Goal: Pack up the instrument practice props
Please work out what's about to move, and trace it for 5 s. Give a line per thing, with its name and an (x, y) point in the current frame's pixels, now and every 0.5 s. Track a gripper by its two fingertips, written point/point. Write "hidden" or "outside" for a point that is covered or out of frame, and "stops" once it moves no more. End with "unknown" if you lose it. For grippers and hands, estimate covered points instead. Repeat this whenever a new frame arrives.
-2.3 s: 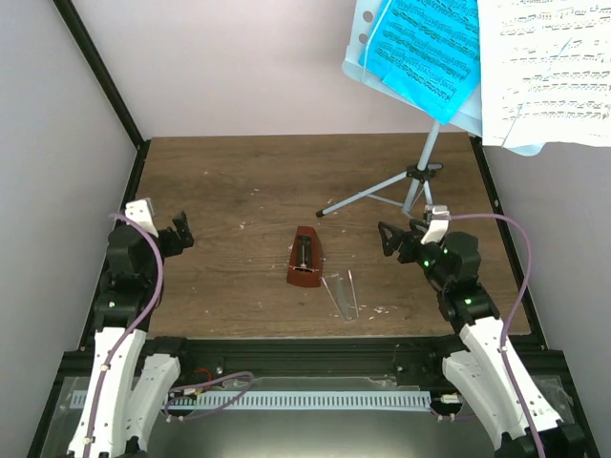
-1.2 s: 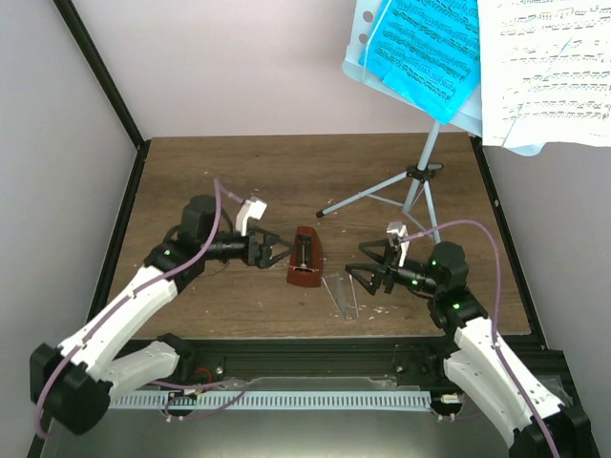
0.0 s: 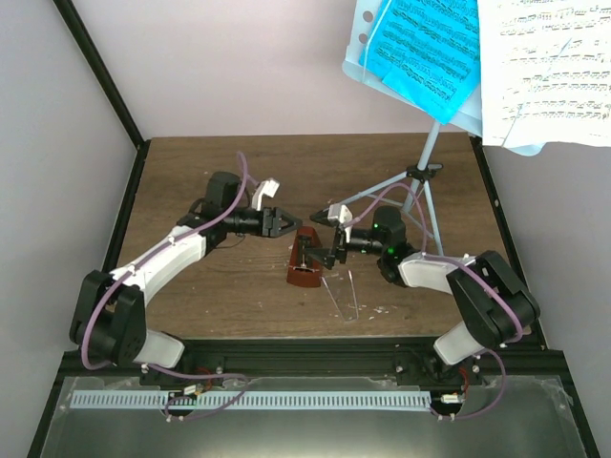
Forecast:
robot's left gripper: (294, 224)/(301, 224) (301, 231)/(307, 232) (301, 231)/(307, 232) (300, 231)/(307, 232) (300, 231)/(307, 232) (300, 231)/(306, 232) (299, 231)/(307, 232) (273, 211)/(292, 221) (288, 250)/(308, 267) (296, 246)/(315, 263) (299, 242)/(314, 255)
robot's right gripper: (302, 251)/(310, 218) (300, 249)/(309, 221) (303, 255)/(312, 226) (306, 256)/(314, 234) (307, 254)/(314, 235) (306, 253)/(313, 235) (304, 254)/(314, 229) (315, 259)/(330, 227) (341, 250)/(366, 233) (345, 248)/(370, 237) (345, 248)/(370, 239)

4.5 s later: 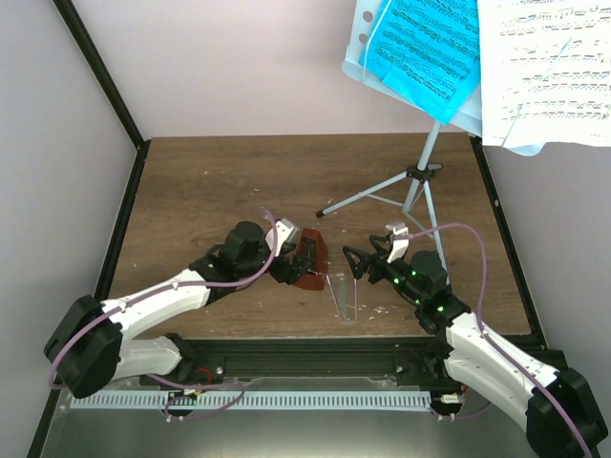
robot's left gripper: (296, 247)/(315, 262) (299, 243)/(314, 255) (300, 243)/(310, 252) (297, 245)/(307, 253) (287, 253)/(304, 265) (290, 265)/(307, 274) (292, 269)/(310, 279) (279, 236)/(301, 247) (252, 185)/(283, 204) (233, 198)/(269, 215) (234, 200)/(270, 216)
robot's right gripper: (345, 248)/(370, 238) (345, 249)/(370, 239) (346, 249)/(371, 241) (346, 250)/(371, 242) (343, 253)/(365, 248) (332, 258)/(348, 257) (320, 249)/(337, 247) (334, 248)/(359, 246) (347, 282)/(367, 285) (343, 287)/(357, 289) (350, 287)/(351, 287)

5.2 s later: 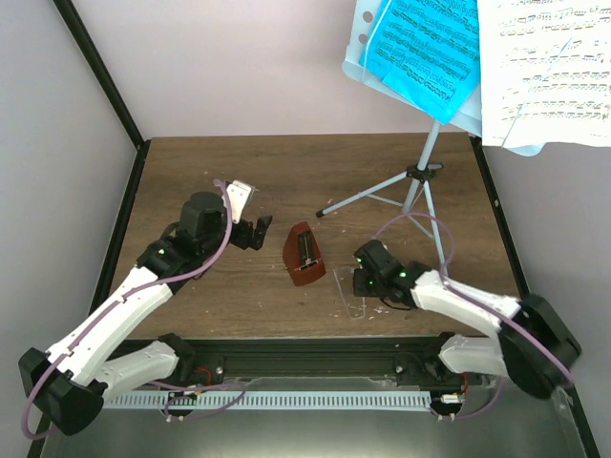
clear plastic metronome cover: (351, 291) (341, 308) (330, 325) (326, 331) (327, 333) (327, 334) (328, 334) (329, 331) (342, 282) (338, 251) (324, 226)
robot's left gripper: (236, 202)/(271, 219) (235, 204)/(269, 222) (278, 243)/(292, 261) (302, 301)/(306, 314) (310, 322)/(310, 326) (310, 324)/(309, 329) (310, 326)/(310, 327) (310, 324)/(310, 324) (325, 280)/(325, 280) (319, 257)/(319, 257) (299, 238)/(299, 239)
robot's right gripper: (361, 282)/(361, 282) (336, 274)/(337, 274) (323, 316)/(323, 316) (319, 321)/(319, 321) (319, 324)/(319, 323) (319, 325)/(319, 324) (319, 325)/(319, 325) (321, 311)/(328, 305) (329, 268)/(345, 255) (350, 240)/(368, 232) (336, 236)/(340, 224)

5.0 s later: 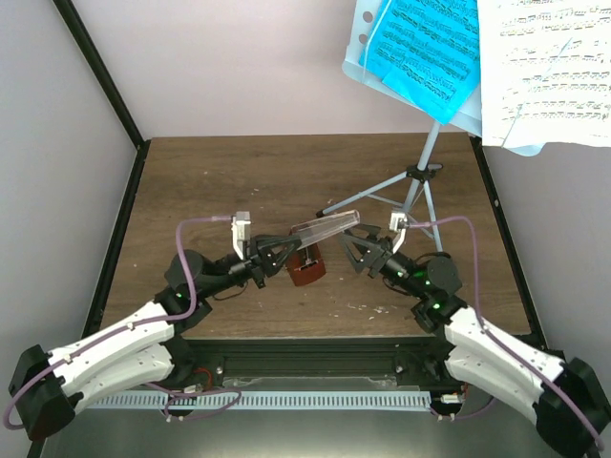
clear plastic metronome cover: (325, 227) (318, 211) (323, 210) (328, 214) (336, 226) (348, 249) (347, 256) (343, 258) (330, 258) (317, 255) (314, 255)
robot's left gripper: (301, 241)/(301, 241) (293, 226)/(293, 226) (298, 225)/(298, 225) (302, 226)/(302, 226) (286, 234)/(296, 244) (286, 218)/(301, 220) (297, 221)/(307, 222) stops
robot's right gripper: (339, 235)/(343, 224) (328, 220)/(332, 198) (321, 213)/(326, 194) (324, 205)/(327, 195) (340, 218)/(349, 207) (343, 245)/(357, 236) (341, 253)/(356, 244) (333, 255)/(348, 244) (317, 253)/(333, 239) (305, 253)/(323, 238) (299, 253)/(316, 238)

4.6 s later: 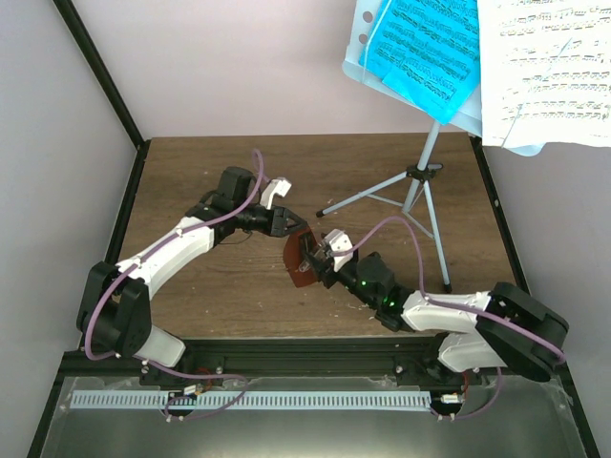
robot's left gripper: (301, 224)/(305, 225) (301, 224)/(305, 225) (301, 224)/(305, 225) (301, 224)/(305, 225) (301, 224)/(305, 225) (301, 224)/(305, 225) (301, 224)/(305, 225) (301, 224)/(305, 225) (301, 224)/(305, 225) (291, 219)/(304, 223) (282, 207)/(302, 222)
robot's right gripper: (303, 251)/(321, 236) (299, 253)/(316, 239) (298, 252)/(318, 239) (299, 253)/(319, 242) (297, 255)/(317, 243) (296, 253)/(316, 241) (296, 253)/(316, 241) (295, 252)/(316, 240) (290, 257)/(315, 241) (299, 269)/(329, 246) (341, 247)/(373, 233)

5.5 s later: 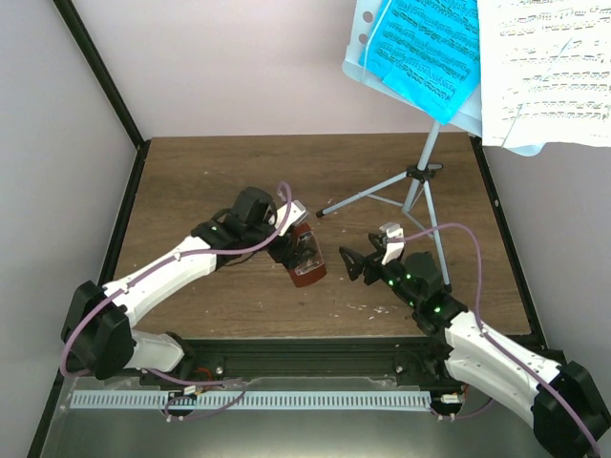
clear plastic metronome cover: (308, 254) (308, 254) (309, 256) (307, 255) (306, 255) (309, 250) (312, 245) (320, 238) (320, 238) (321, 241) (323, 245)
robot's left gripper: (294, 229)/(315, 253) (297, 229)/(314, 249) (302, 233)/(313, 246) (290, 231)/(309, 244) (278, 221)/(307, 239) (247, 195)/(278, 209) (228, 204)/(262, 219) (260, 208)/(285, 228) (297, 203)/(311, 219) (310, 211)/(318, 224) (314, 226)/(323, 242)
robot's right gripper: (341, 248)/(370, 235) (344, 251)/(371, 239) (346, 259)/(372, 248) (346, 260)/(373, 250) (338, 270)/(364, 258) (308, 291)/(336, 278) (300, 277)/(331, 271) (334, 259)/(367, 260) (339, 267)/(370, 265) (341, 273)/(370, 271) (344, 275)/(372, 273)

